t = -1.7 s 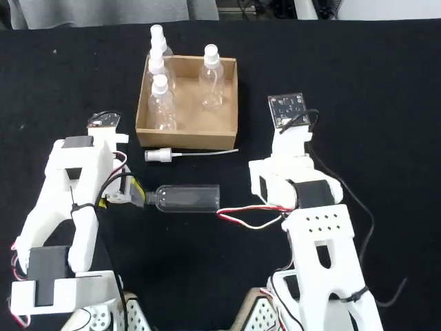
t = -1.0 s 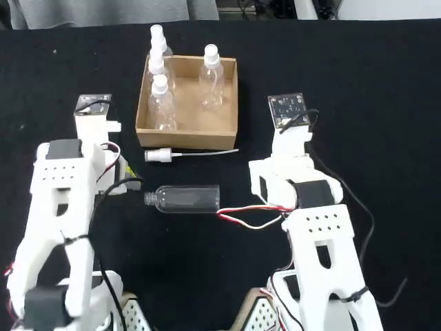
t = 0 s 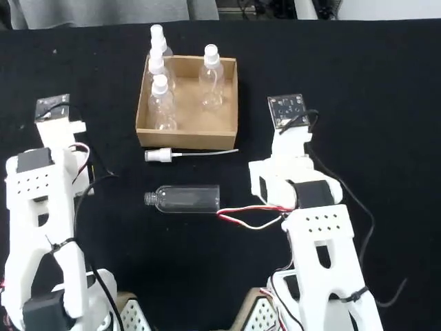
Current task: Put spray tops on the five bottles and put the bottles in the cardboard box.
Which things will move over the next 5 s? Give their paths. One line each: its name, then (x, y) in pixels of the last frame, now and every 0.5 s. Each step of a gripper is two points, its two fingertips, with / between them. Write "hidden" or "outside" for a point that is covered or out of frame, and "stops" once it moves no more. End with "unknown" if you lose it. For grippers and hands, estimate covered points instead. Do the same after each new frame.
left gripper: (92, 176)/(83, 174) (83, 184)/(74, 184) (70, 190)/(61, 192) (61, 194)/(53, 196) (62, 195)/(53, 197) (60, 196)/(51, 198) stops
right gripper: (273, 170)/(282, 169) (273, 170)/(282, 169) (263, 169)/(272, 166) (228, 173)/(236, 166) (193, 181)/(201, 171) (182, 194)/(190, 179) (171, 206)/(180, 186) (169, 211)/(180, 185) (173, 213)/(185, 184) (175, 212)/(188, 184) (175, 209)/(190, 184)

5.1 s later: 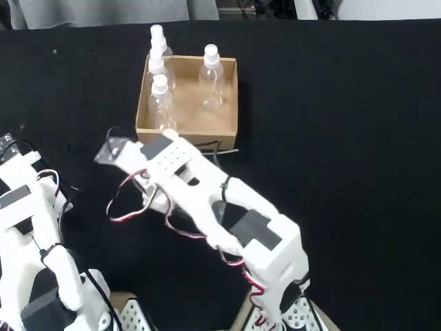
clear plastic bottle: (192, 201) (195, 201) (195, 201) (195, 201) (195, 201) (195, 200) (195, 199) (192, 196) (188, 193) (192, 188) (196, 184)
right gripper: (175, 209)/(190, 183) (181, 208)/(194, 182) (181, 209)/(194, 183) (182, 210)/(194, 185) (184, 211)/(195, 187) (183, 209)/(194, 186) (182, 207)/(193, 184) (177, 203)/(191, 181) (172, 198)/(189, 178) (175, 190)/(195, 171) (178, 186)/(200, 168)

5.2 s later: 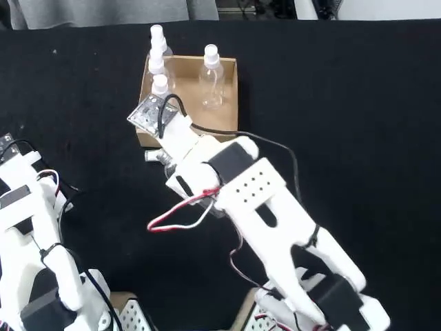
clear plastic bottle: (196, 184) (206, 174) (216, 159) (220, 153) (226, 148) (231, 146) stops
left gripper: (57, 197)/(49, 199) (65, 193)/(57, 195) (80, 189)/(72, 191) (106, 175)/(98, 177) (133, 163)/(123, 162) (146, 152)/(135, 152) (149, 152)/(137, 145) (150, 161)/(143, 146) (151, 165)/(149, 146) stops
right gripper: (178, 185)/(201, 168) (188, 174)/(212, 158) (199, 158)/(225, 146) (203, 151)/(230, 140) (209, 145)/(237, 136) (213, 143)/(242, 133) stops

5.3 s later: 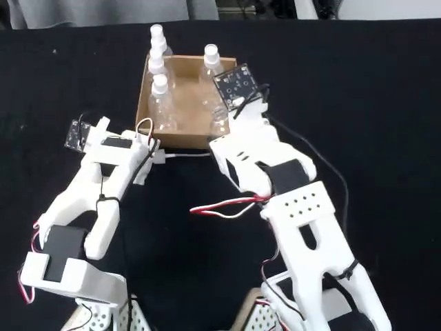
clear plastic bottle: (232, 146) (232, 146) (232, 146) (232, 146) (232, 146) (232, 146) (232, 146) (233, 144) (231, 141) (225, 144) (218, 152)
white spray top with tube: (172, 156) (173, 159) (174, 161) (171, 168) (168, 174) (160, 175) (145, 166) (127, 157) (106, 147) (95, 143) (91, 143)
left gripper: (147, 166)/(147, 149) (147, 168)/(147, 153) (149, 170)/(149, 156) (145, 173)/(146, 160) (141, 176)/(143, 163) (132, 175)/(135, 162) (116, 167)/(118, 154) (93, 151)/(93, 154) (66, 140)/(67, 151) (52, 137)/(55, 148) (47, 136)/(51, 146)
right gripper: (214, 143)/(243, 133) (214, 143)/(243, 133) (214, 143)/(243, 133) (214, 143)/(243, 133) (214, 143)/(243, 133) (214, 143)/(243, 133) (214, 143)/(243, 133) (214, 142)/(243, 131) (212, 139)/(241, 128) (206, 143)/(233, 128) (198, 151)/(222, 130)

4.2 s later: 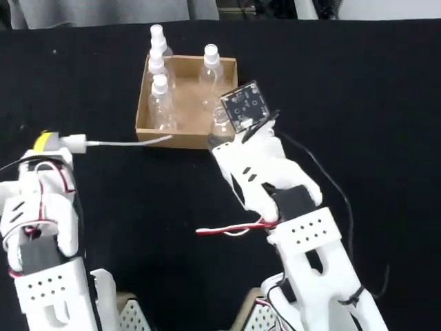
clear plastic bottle: (229, 140) (222, 147) (215, 155) (210, 159) (207, 160) (205, 163) (199, 169) (198, 170) (198, 170) (194, 172) (193, 172)
white spray top with tube: (98, 143) (94, 143) (89, 143) (93, 144) (102, 145) (107, 145) (112, 146) (131, 148) (156, 156) (169, 161) (173, 164)
left gripper: (55, 138)/(57, 148) (50, 136)/(53, 147) (45, 135)/(50, 146) (48, 133)/(53, 145) (57, 131)/(62, 144) (62, 130)/(67, 143) (69, 129)/(73, 142) (91, 128)/(94, 141) (119, 131)/(121, 145) (136, 134)/(137, 149) (156, 131)/(145, 156)
right gripper: (210, 138)/(239, 126) (203, 146)/(228, 128) (195, 155)/(217, 131) (191, 159)/(211, 132) (188, 161)/(207, 133) (187, 165)/(205, 137) (180, 171)/(198, 143) (180, 172)/(197, 143) (179, 172)/(196, 143) (175, 175)/(192, 146) (174, 175)/(191, 147)

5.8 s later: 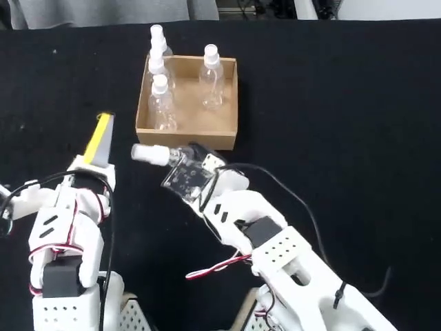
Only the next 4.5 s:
clear plastic bottle: (194, 171) (188, 167) (185, 170) (185, 175) (186, 179) (185, 177) (184, 174) (186, 176) stops
white spray top with tube: (169, 158) (166, 151) (165, 155) (169, 159) (174, 159) (170, 157) (167, 160) (174, 162) (177, 164) (178, 165)
left gripper: (108, 114)/(103, 142) (103, 120)/(100, 143) (127, 138)/(123, 151) (152, 150)/(146, 160) (161, 150)/(155, 161) (158, 149)/(152, 160) (151, 149)/(146, 160) (163, 154)/(157, 165) (167, 157)/(161, 167) (169, 158)/(163, 168)
right gripper: (174, 172)/(192, 145) (167, 166)/(189, 141) (164, 169)/(186, 144) (164, 175)/(185, 149) (166, 181)/(188, 155) (164, 178)/(185, 152) (162, 174)/(183, 148) (165, 176)/(186, 150) stops

